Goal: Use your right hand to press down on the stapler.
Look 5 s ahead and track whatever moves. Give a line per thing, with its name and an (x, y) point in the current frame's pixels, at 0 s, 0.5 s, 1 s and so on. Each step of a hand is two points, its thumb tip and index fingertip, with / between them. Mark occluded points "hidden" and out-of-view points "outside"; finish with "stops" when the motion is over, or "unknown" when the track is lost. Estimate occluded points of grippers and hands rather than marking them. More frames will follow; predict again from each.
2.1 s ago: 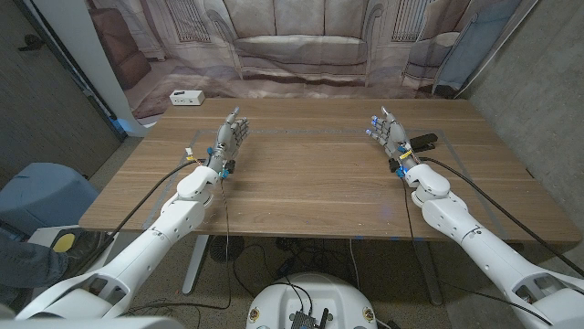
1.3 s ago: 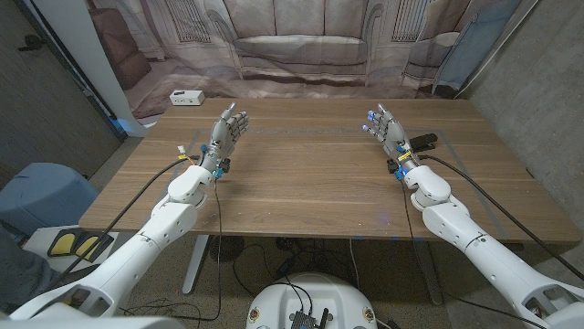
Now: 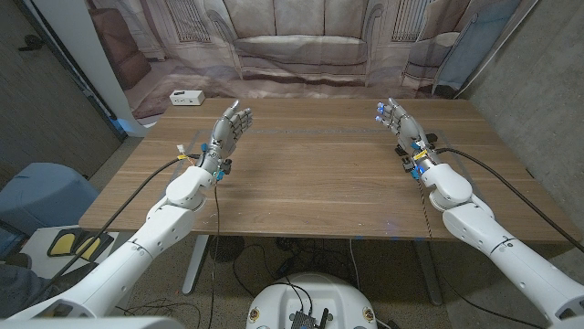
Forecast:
right hand: (391, 99)/(380, 105) (391, 99)/(381, 103) (397, 99)/(391, 101) (404, 98)/(400, 101) (408, 98)/(407, 99) (411, 98)/(413, 98) (414, 97)/(418, 97) (418, 97)/(423, 96) (421, 99)/(428, 97) (421, 102)/(432, 97) (419, 106)/(434, 99)

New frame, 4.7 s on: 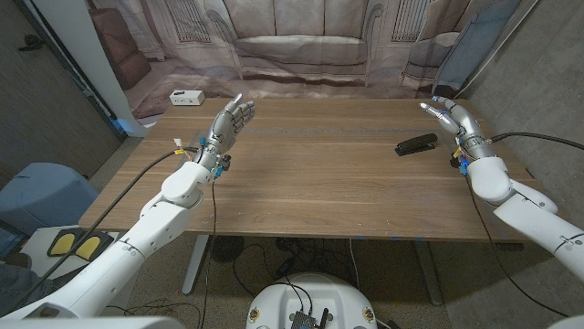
right hand: (421, 104)/(433, 98) (418, 108)/(434, 100) (413, 113)/(429, 104) (409, 119)/(425, 108) (408, 122)/(422, 112) (407, 126)/(420, 116) (407, 130)/(421, 119) (408, 133)/(423, 122) (409, 137)/(424, 127) (408, 140)/(424, 132) (408, 142)/(423, 135)

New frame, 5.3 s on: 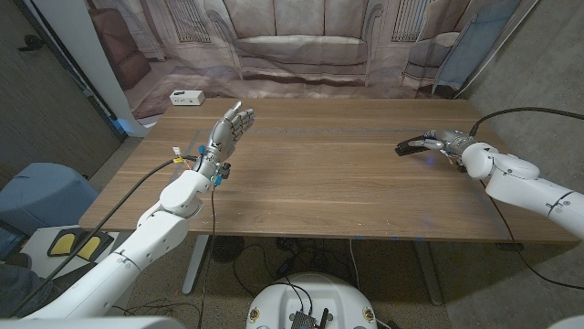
robot's right hand: (418, 136) (418, 138) (417, 140) (416, 143) (416, 147) (416, 150) (416, 151) (416, 146) (417, 141) (416, 138) (414, 135)

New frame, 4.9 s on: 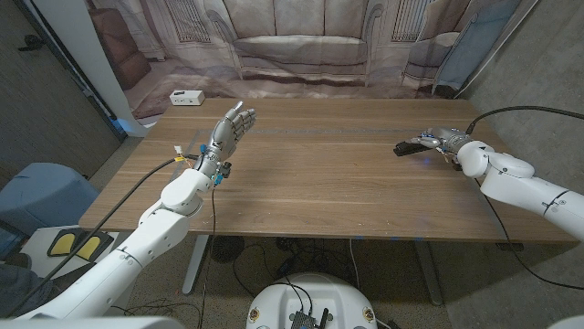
right hand: (406, 141)/(422, 133) (408, 137)/(421, 130) (409, 133)/(420, 124) (409, 129)/(418, 118) (405, 123)/(415, 115) (401, 118)/(412, 112) (397, 114)/(408, 110) (394, 110)/(403, 107) (391, 107)/(397, 105) (388, 103)/(392, 104) (386, 103)/(387, 106)

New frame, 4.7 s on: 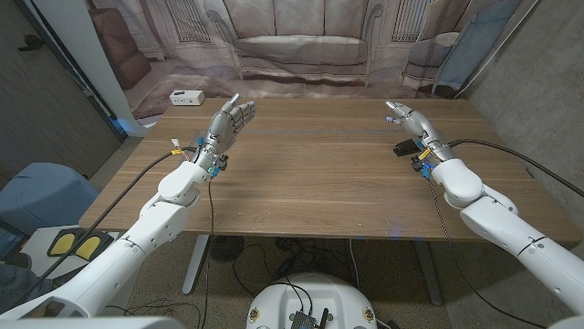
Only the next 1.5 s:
right hand: (387, 102)/(391, 104) (386, 104)/(385, 107) (385, 105)/(379, 110) (384, 106)/(376, 111)

